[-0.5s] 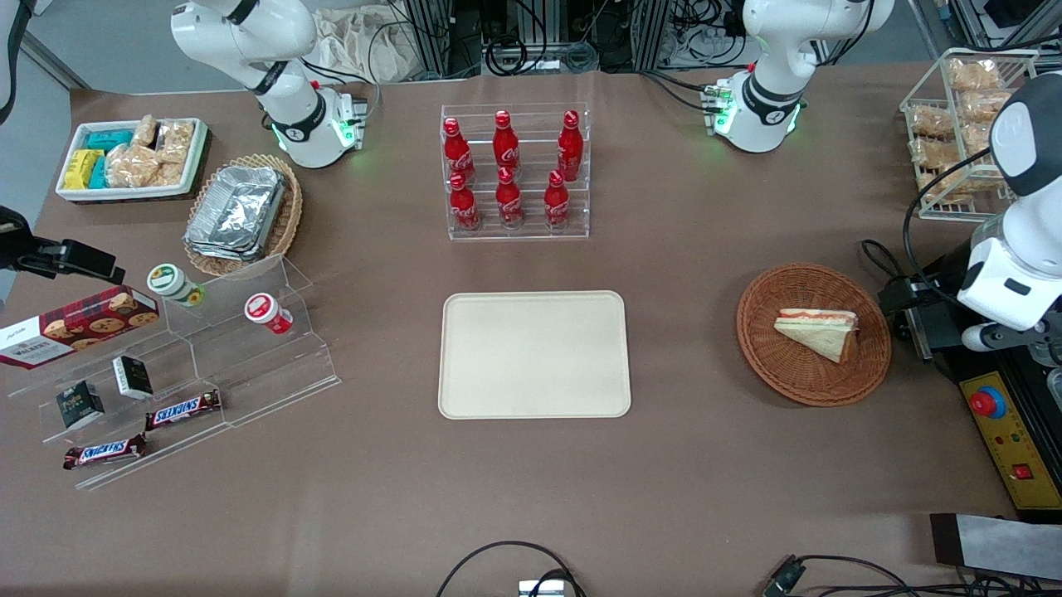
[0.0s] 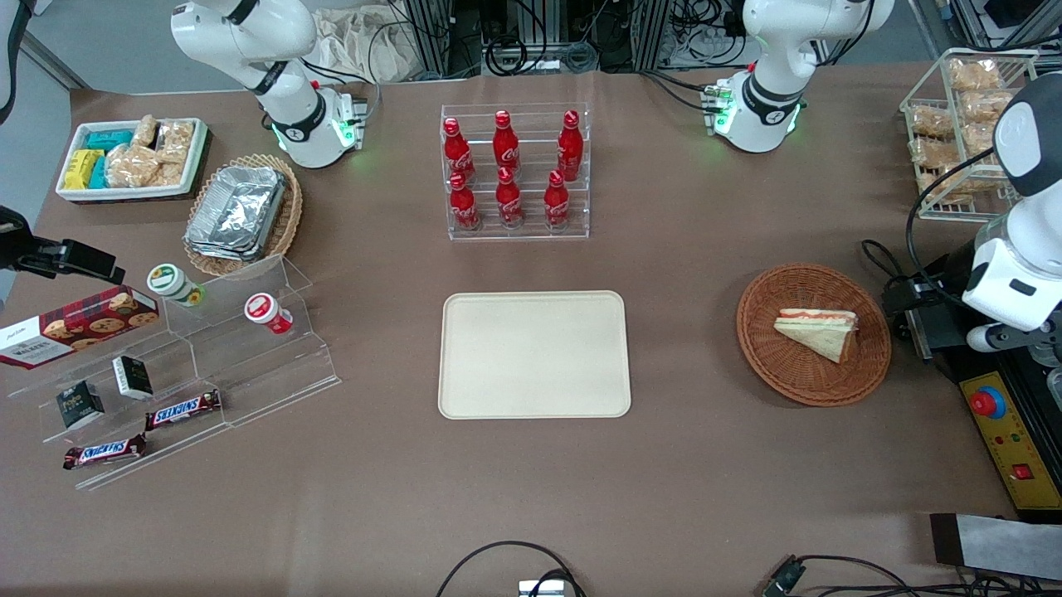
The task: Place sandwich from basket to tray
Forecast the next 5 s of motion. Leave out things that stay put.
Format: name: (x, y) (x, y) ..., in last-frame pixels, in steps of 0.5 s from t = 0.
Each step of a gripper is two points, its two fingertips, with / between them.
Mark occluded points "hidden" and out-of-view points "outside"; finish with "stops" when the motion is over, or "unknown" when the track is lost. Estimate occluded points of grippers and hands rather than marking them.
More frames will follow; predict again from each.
triangular sandwich: (818, 330) (818, 330) (818, 330) (818, 330) (818, 330) (818, 329) (818, 317) (766, 318) (714, 319) (649, 335) hidden
gripper: (889, 309)/(950, 296) (885, 323)/(931, 292) (877, 335)/(912, 304) (847, 345)/(878, 314) (834, 343)/(863, 312) (821, 339)/(848, 310) (833, 325)/(843, 315) (878, 328)/(889, 321) (775, 327)/(787, 324) (637, 359)/(648, 358) (607, 360)/(617, 359)

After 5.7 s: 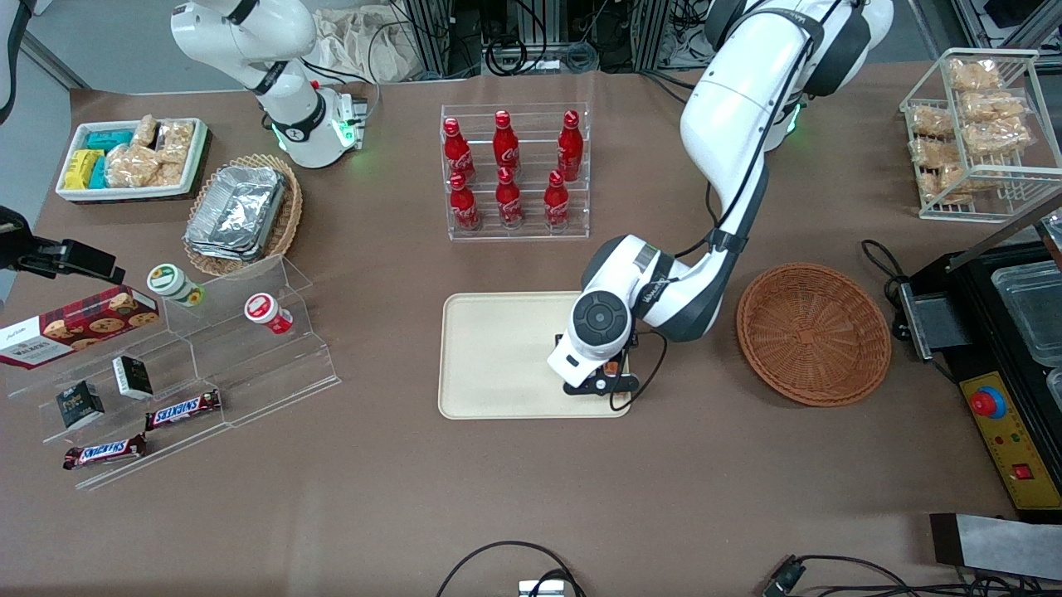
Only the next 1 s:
gripper: (576, 348)/(618, 345) (597, 321)/(646, 316) (683, 277)/(739, 267)

